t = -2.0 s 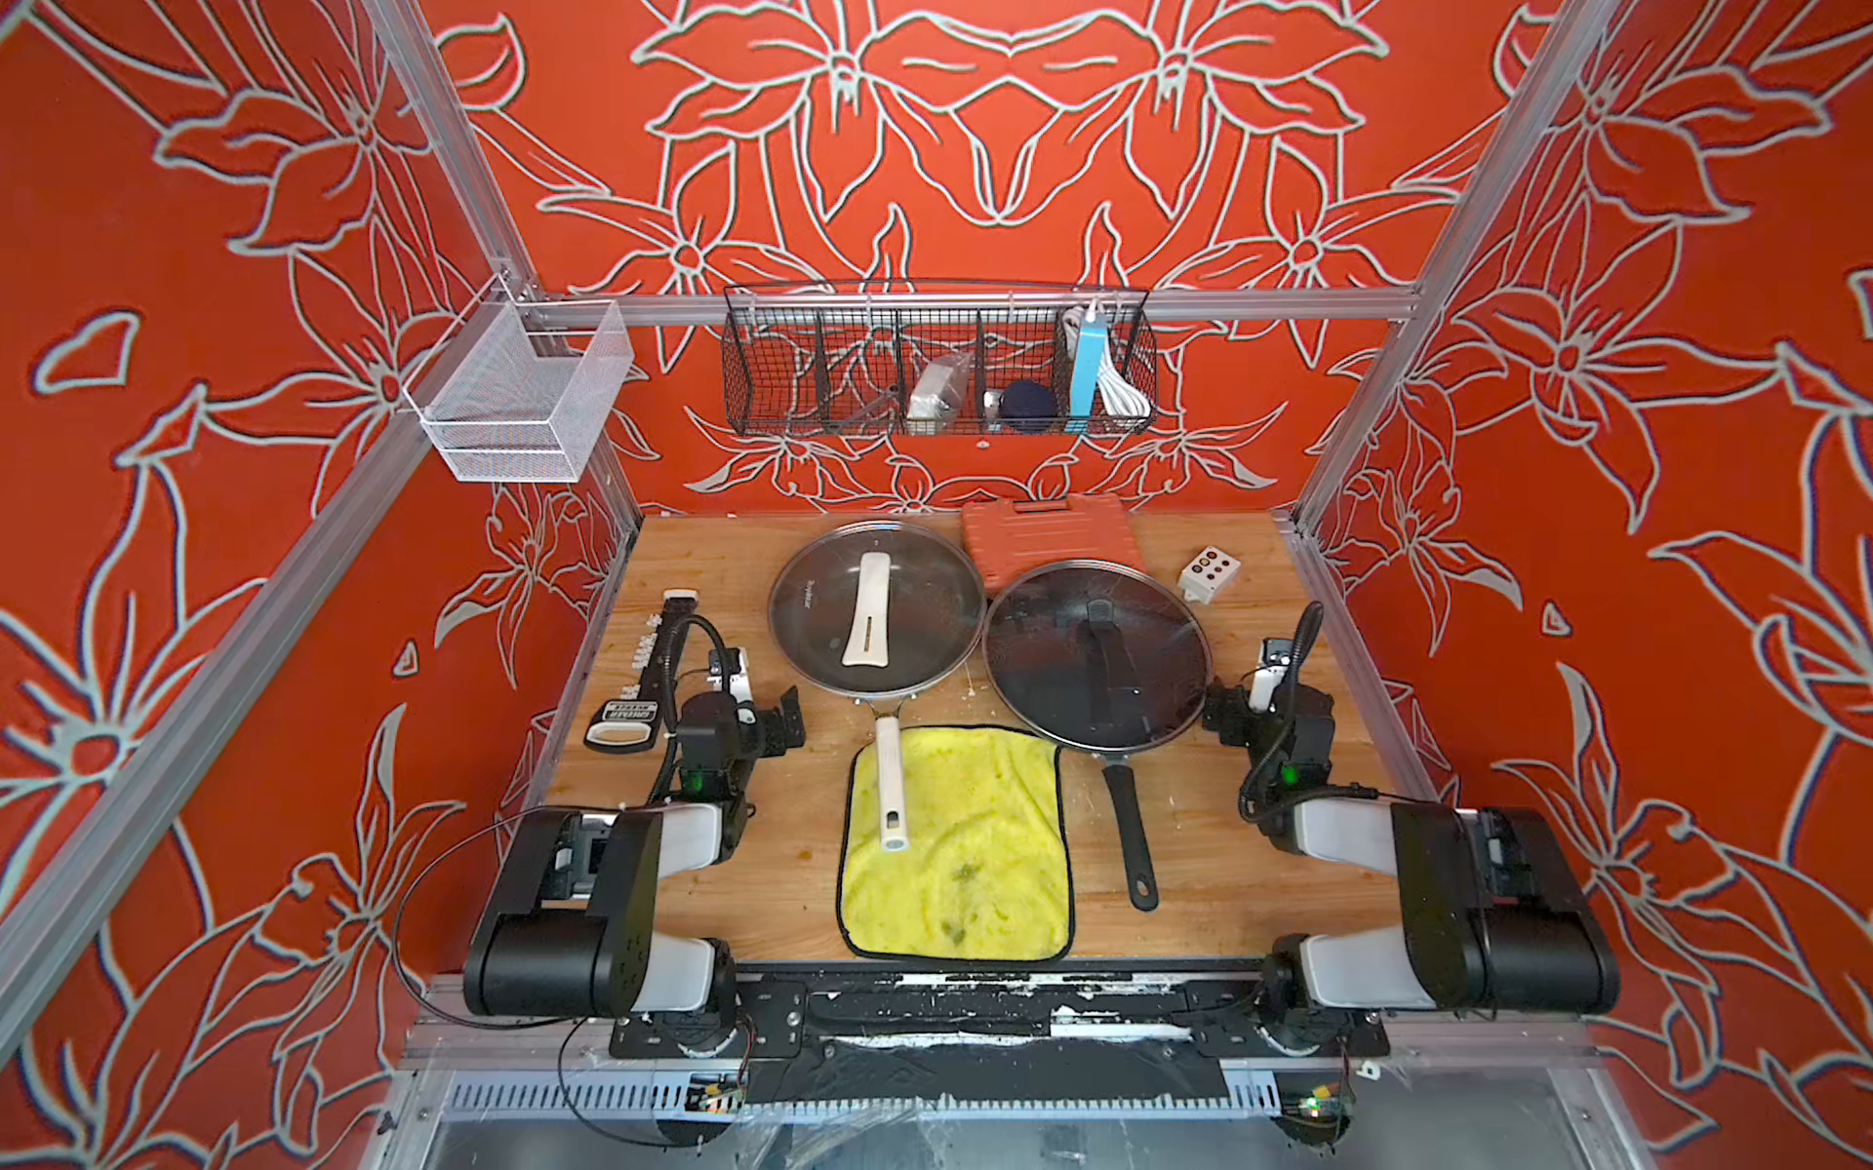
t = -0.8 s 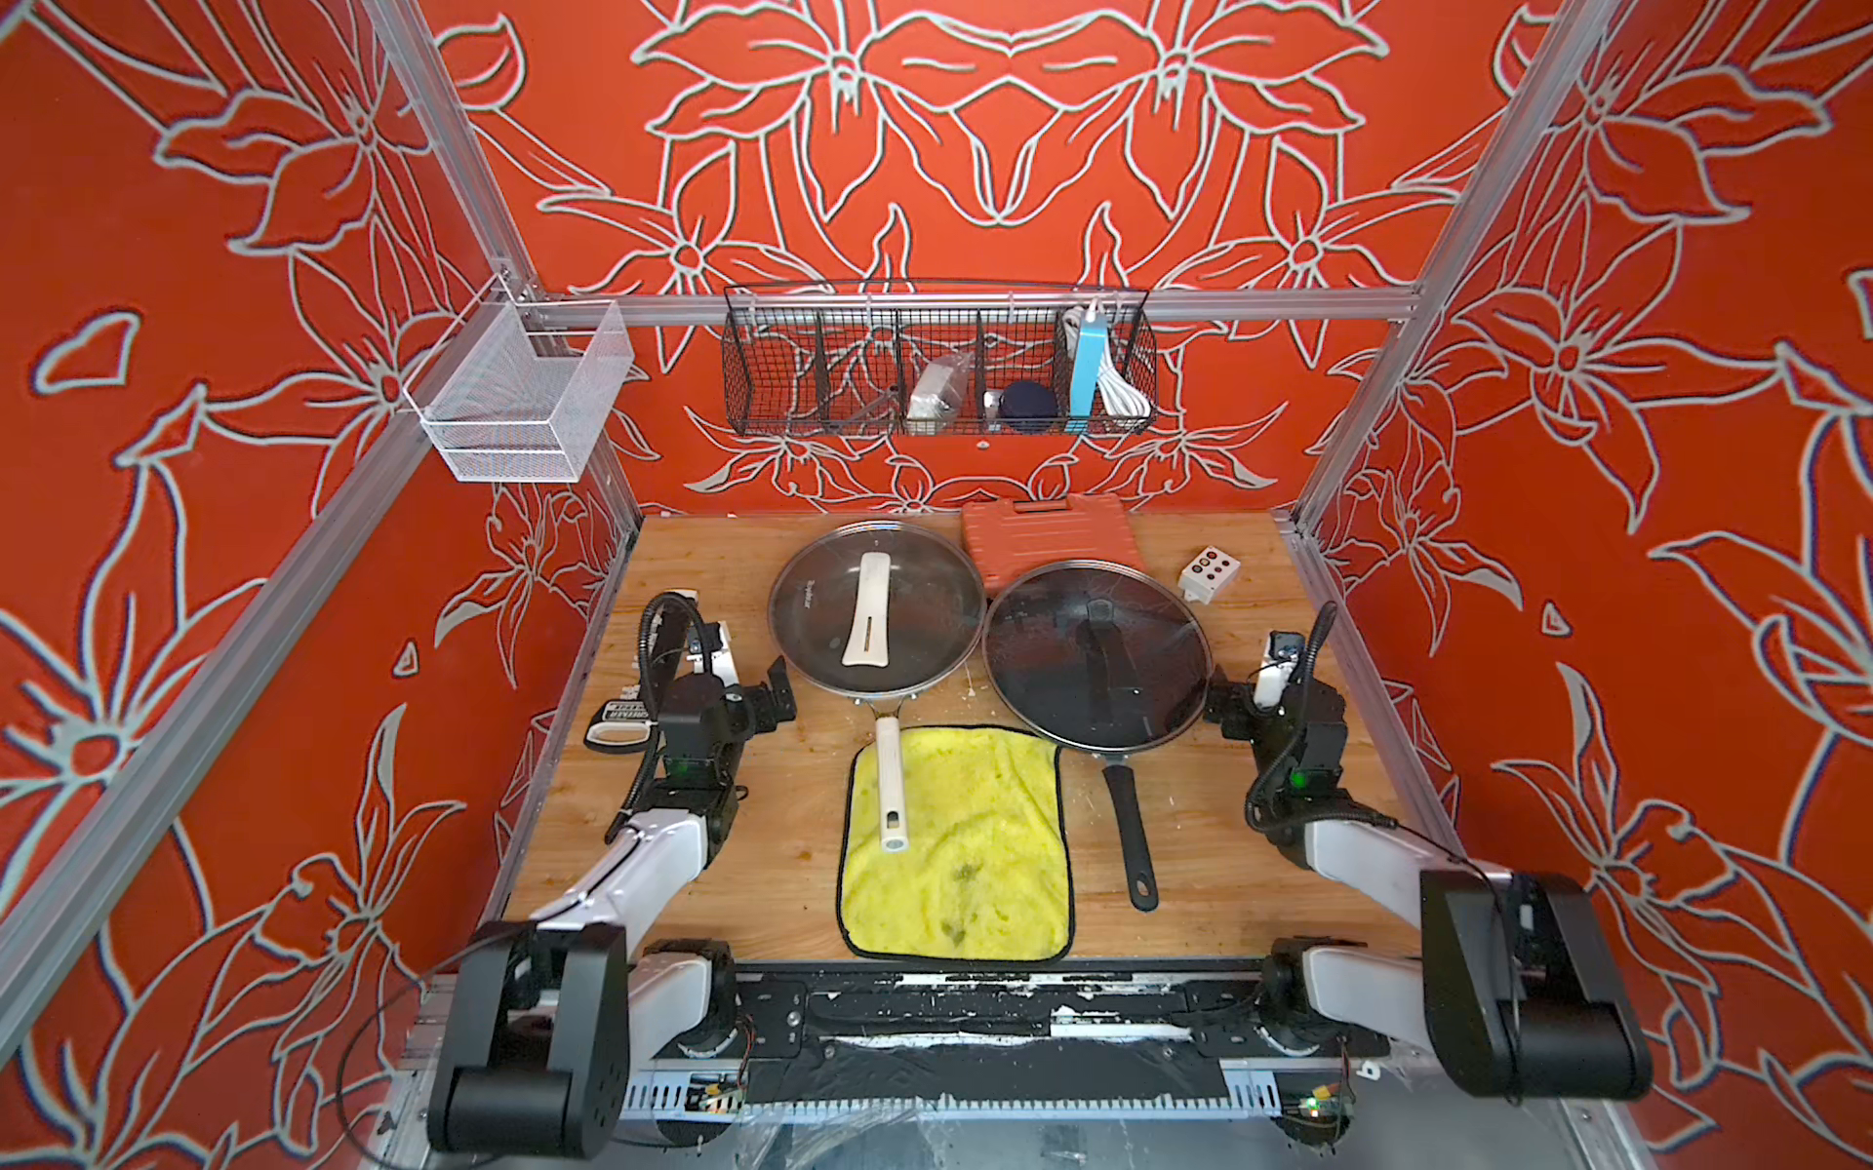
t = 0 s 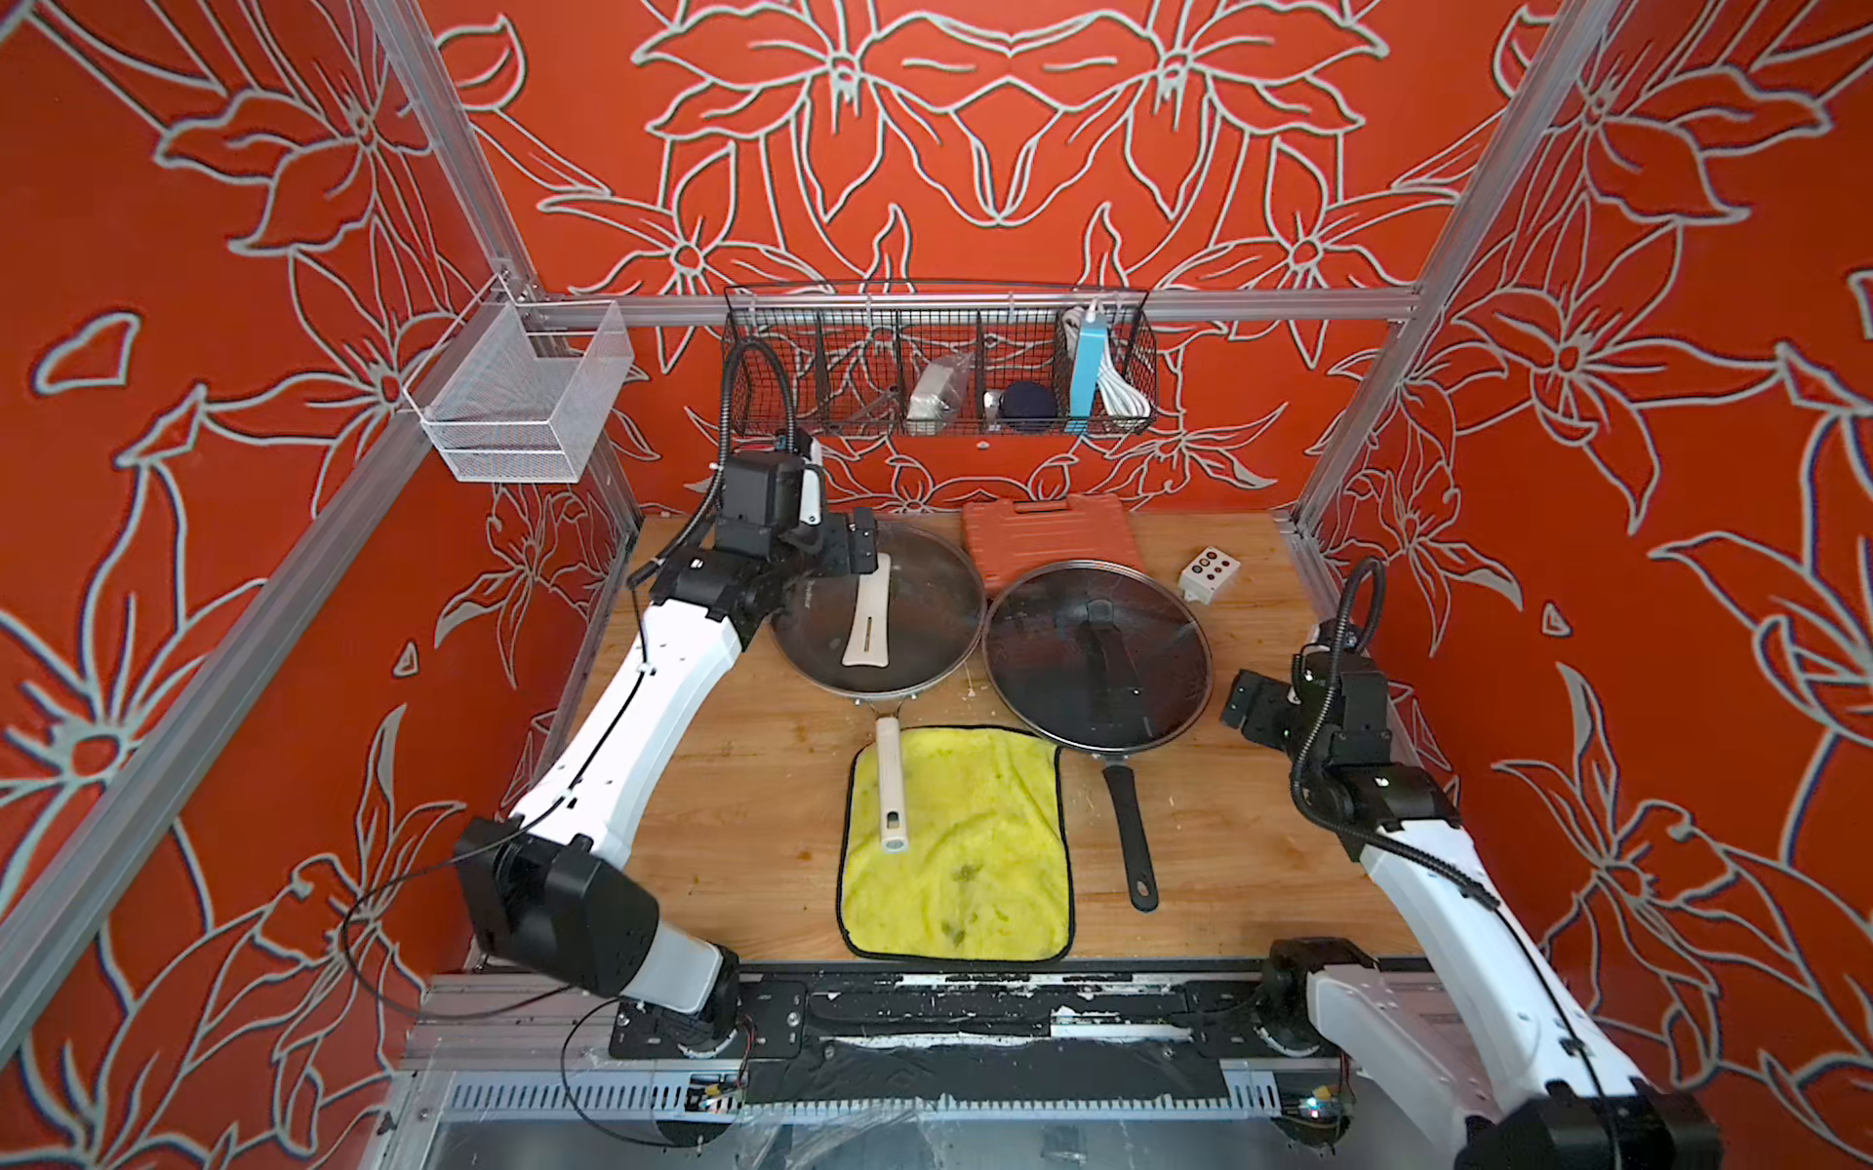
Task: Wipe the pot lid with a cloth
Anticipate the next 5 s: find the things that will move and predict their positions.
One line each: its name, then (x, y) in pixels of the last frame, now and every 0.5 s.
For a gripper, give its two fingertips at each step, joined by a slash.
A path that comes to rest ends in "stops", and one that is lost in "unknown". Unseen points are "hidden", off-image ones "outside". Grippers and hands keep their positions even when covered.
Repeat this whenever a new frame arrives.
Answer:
glass pot lid with cream handle: (875, 605) (875, 605) (875, 605) (875, 605) (875, 607) (875, 608) (874, 607) (870, 605) (852, 606) (815, 627) (807, 622)
robot's left gripper: (796, 529)/(874, 527) (829, 579)/(900, 584) (847, 582)/(906, 591) (853, 598)/(901, 607) (854, 600)/(896, 608) (858, 601)/(887, 606) (857, 602)/(884, 605) (852, 590)/(880, 593) (819, 589)/(850, 593) (769, 640)/(800, 639) (771, 637)/(799, 635)
robot's right gripper: (1238, 681)/(1317, 706) (1173, 705)/(1246, 702) (1148, 721)/(1215, 710) (1147, 722)/(1214, 710) (1144, 724)/(1209, 711) (1142, 724)/(1207, 712) (1122, 737)/(1183, 720) (1082, 766)/(1143, 735) (1035, 802)/(1094, 759) (1000, 821)/(1050, 778) (981, 829)/(1025, 787)

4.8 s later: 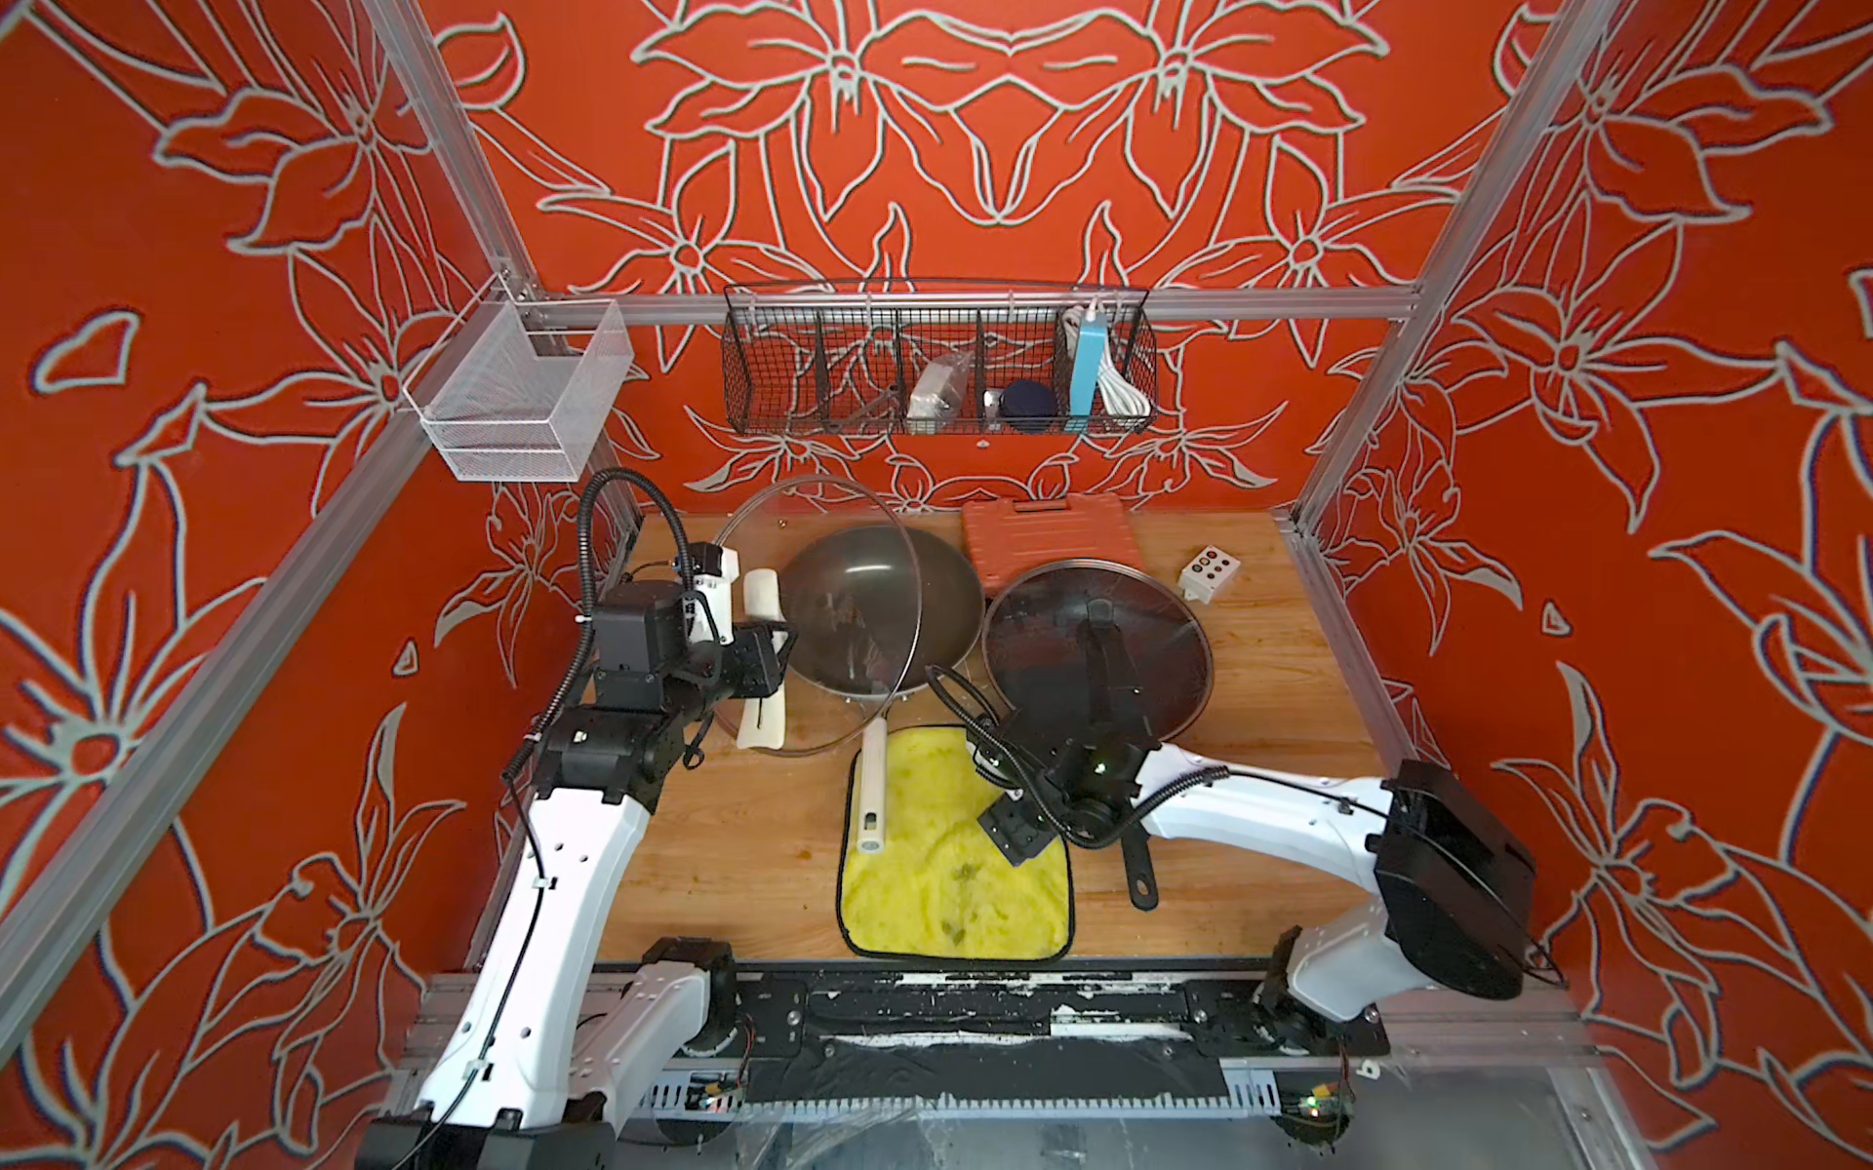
glass pot lid with cream handle: (808, 617) (805, 629) (797, 622) (797, 611) (813, 590) (837, 562) (907, 565) (939, 569) (945, 567) (951, 583) (958, 597)
yellow cloth: (954, 842) (954, 842) (956, 842) (962, 830) (980, 785) (1004, 708) (986, 638) (984, 625) (978, 646) (989, 632) (1004, 605)
robot's left gripper: (766, 632)/(794, 630) (765, 646)/(791, 642) (753, 640)/(779, 635) (751, 637)/(775, 630) (785, 615)/(800, 607) (807, 587)/(811, 579) (888, 598)/(888, 596) (905, 581)/(905, 591) (904, 578)/(906, 591) (912, 587)/(913, 599) (921, 613)/(922, 628)
robot's right gripper: (992, 833)/(1037, 790) (978, 834)/(1013, 798) (990, 825)/(994, 820) (986, 800)/(989, 798) (1022, 730)/(1025, 727) (1024, 655)/(1027, 652) (999, 552)/(1001, 548) (973, 554)/(974, 550) (966, 562)/(966, 558) (976, 554)/(976, 550) (989, 504)/(989, 500)

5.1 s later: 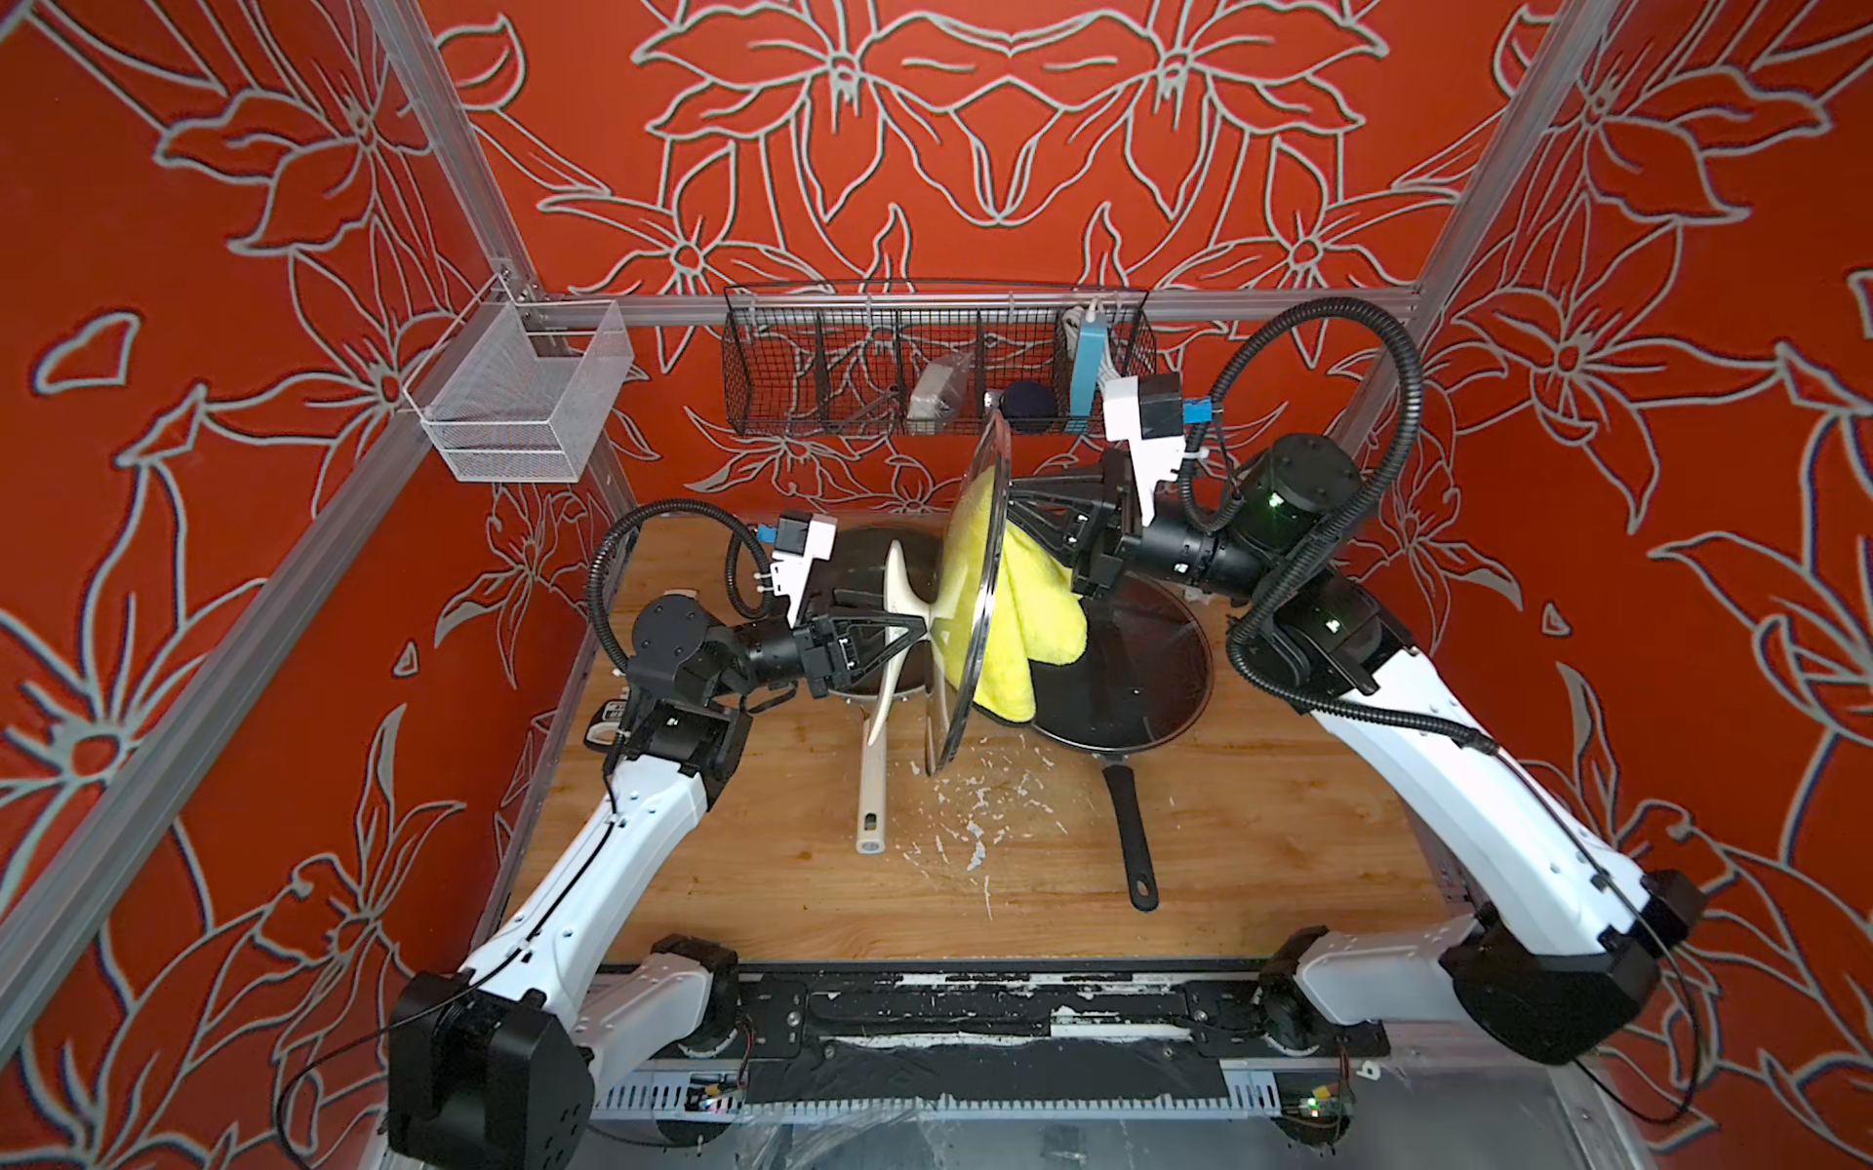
yellow cloth: (1007, 597) (1007, 556) (1001, 535) (995, 533) (992, 543) (987, 569) (975, 615) (970, 664) (990, 682) (1000, 639) (1001, 565)
robot's right gripper: (988, 494)/(989, 490) (989, 447)/(990, 444) (981, 430)/(983, 427) (973, 436)/(975, 433) (965, 455)/(967, 452) (958, 477)/(960, 476) (935, 532)/(936, 530) (932, 603)/(933, 601) (978, 621)/(978, 618) (997, 562)/(997, 560) (992, 472)/(993, 470)

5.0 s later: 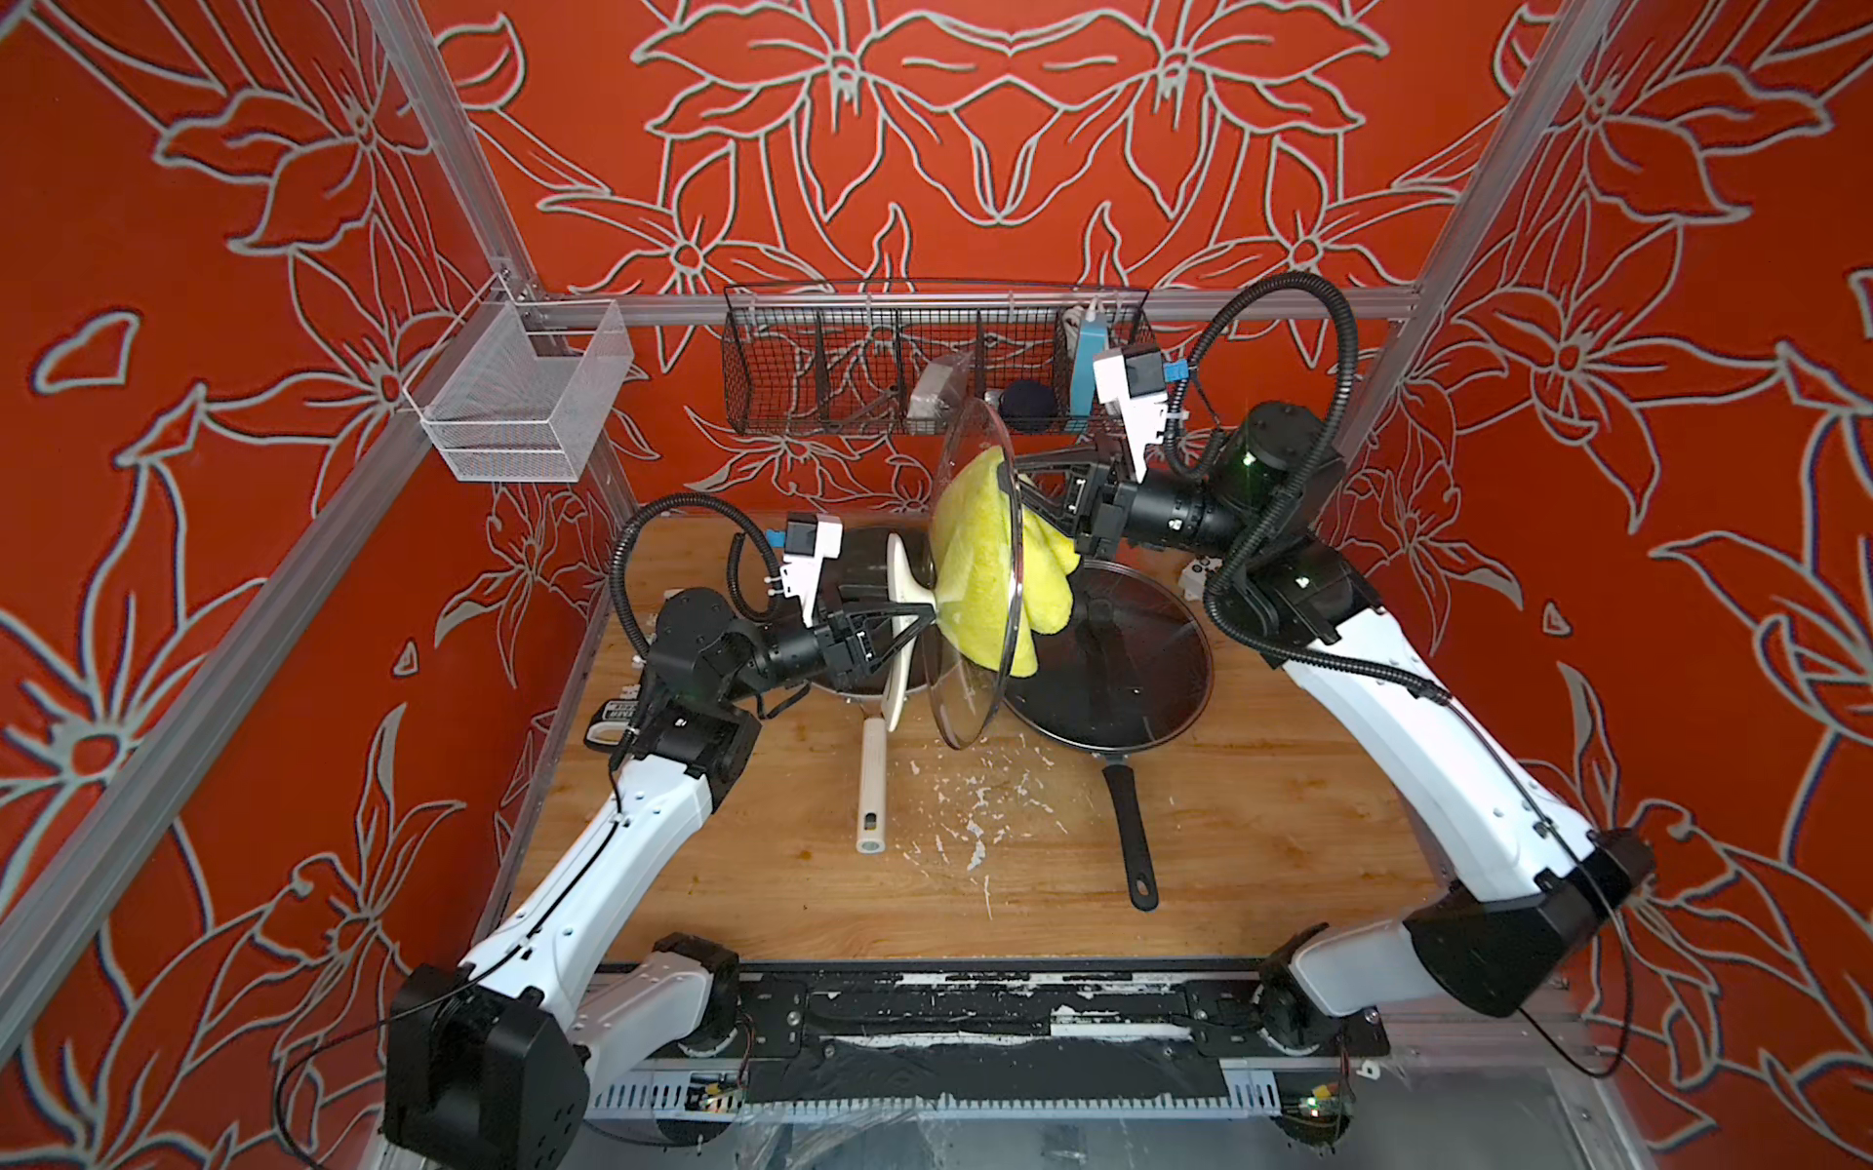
yellow cloth: (1001, 565) (986, 539) (981, 556) (983, 616) (986, 675) (989, 643) (993, 589) (988, 540) (980, 562) (978, 626) (1013, 622)
robot's right gripper: (992, 472)/(993, 470) (966, 438)/(967, 437) (949, 472)/(950, 471) (925, 556)/(926, 556) (963, 617)/(963, 616) (1015, 618)/(1014, 616) (1001, 524)/(1000, 523) (979, 428)/(979, 427) (946, 480)/(946, 480) (950, 552)/(950, 552) (1019, 548)/(1018, 547)

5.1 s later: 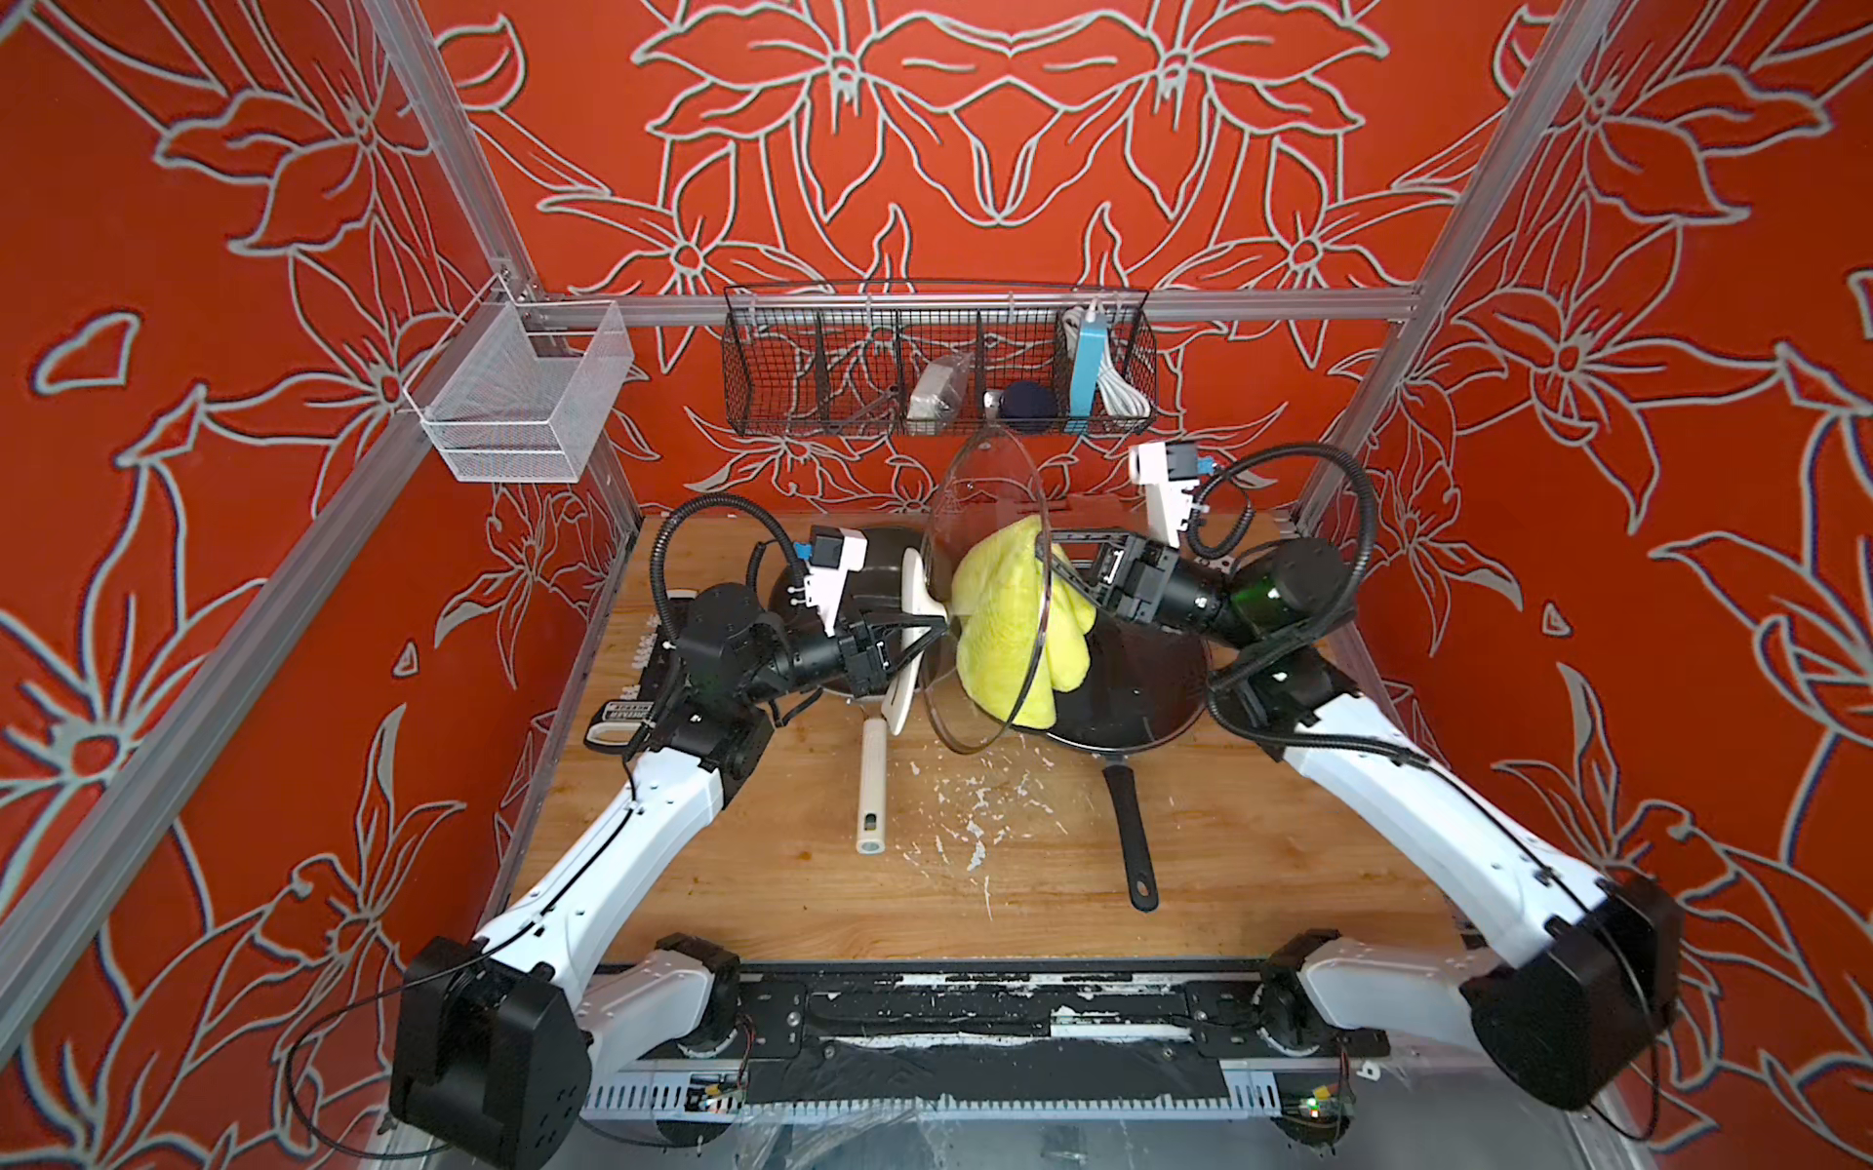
glass pot lid with cream handle: (983, 591) (978, 603) (968, 678) (973, 724) (994, 746) (1012, 751) (1025, 754) (1034, 755) (1042, 752) (1023, 730) (1024, 731)
yellow cloth: (1018, 620) (1092, 626) (1138, 655) (1143, 682) (1138, 705) (1117, 705) (1072, 684) (1030, 672) (1027, 667) (1104, 681) (1096, 687)
robot's left gripper: (930, 608)/(942, 623) (917, 607)/(935, 624) (919, 655)/(928, 687) (941, 691)/(939, 728) (983, 714)/(973, 750) (1008, 723)/(995, 757) (1014, 725)/(1002, 759) (1029, 723)/(1016, 758) (1033, 718)/(1022, 753) (1011, 701)/(1003, 738) (1013, 704)/(1005, 741)
robot's right gripper: (1029, 540)/(1028, 539) (1111, 560)/(1113, 560) (1169, 575)/(1172, 574) (1139, 608)/(1142, 607) (1077, 655)/(1078, 655) (1030, 675)/(1032, 674) (986, 649)/(989, 648) (939, 615)/(941, 614) (935, 619)/(937, 618) (1023, 642)/(1025, 641) (1023, 637)/(1025, 636)

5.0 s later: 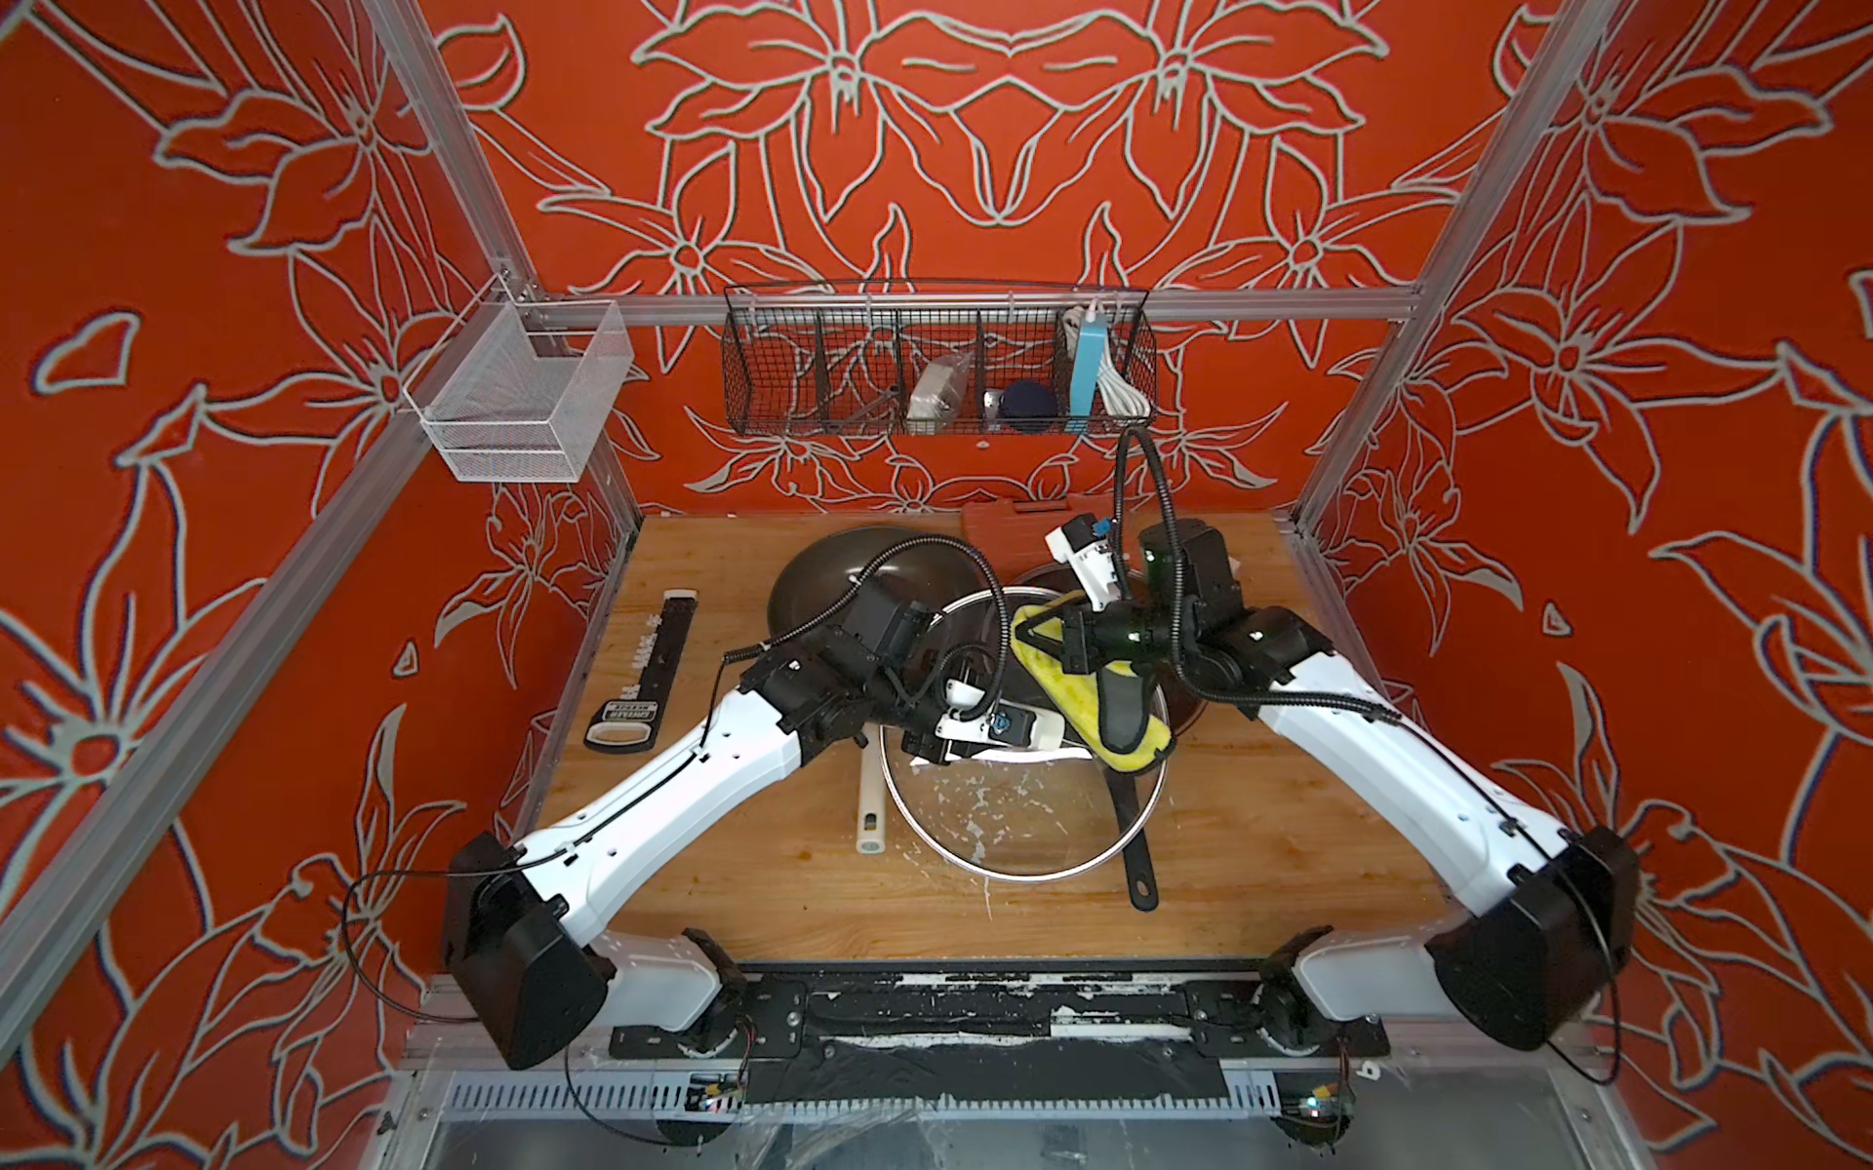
glass pot lid with cream handle: (1024, 731) (1035, 736) (1028, 721) (1012, 715) (1001, 711) (1001, 702) (1024, 720) (1011, 712) (1004, 690) (1001, 671) (1003, 675)
yellow cloth: (1095, 687) (1022, 654) (1039, 641) (1077, 650) (1095, 670) (1103, 682) (1080, 673) (1077, 647) (1081, 635) (1086, 632) (1100, 661)
robot's left gripper: (1014, 705)/(1006, 741) (1029, 704)/(1021, 740) (1021, 695)/(1016, 731) (991, 672)/(997, 707) (987, 675)/(996, 709) (989, 663)/(1000, 697) (1007, 683)/(1016, 719) (995, 679)/(1006, 714) (982, 645)/(1000, 676) stops
robot's right gripper: (1017, 633)/(1019, 632) (931, 605)/(933, 604) (936, 605)/(938, 605) (1013, 636)/(1015, 635) (1049, 702)/(1051, 701) (1047, 704)/(1049, 703) (1011, 616)/(1013, 615) (1002, 593)/(1005, 592) (1038, 646)/(1041, 645) (1061, 698)/(1063, 697) (1035, 654)/(1038, 653)

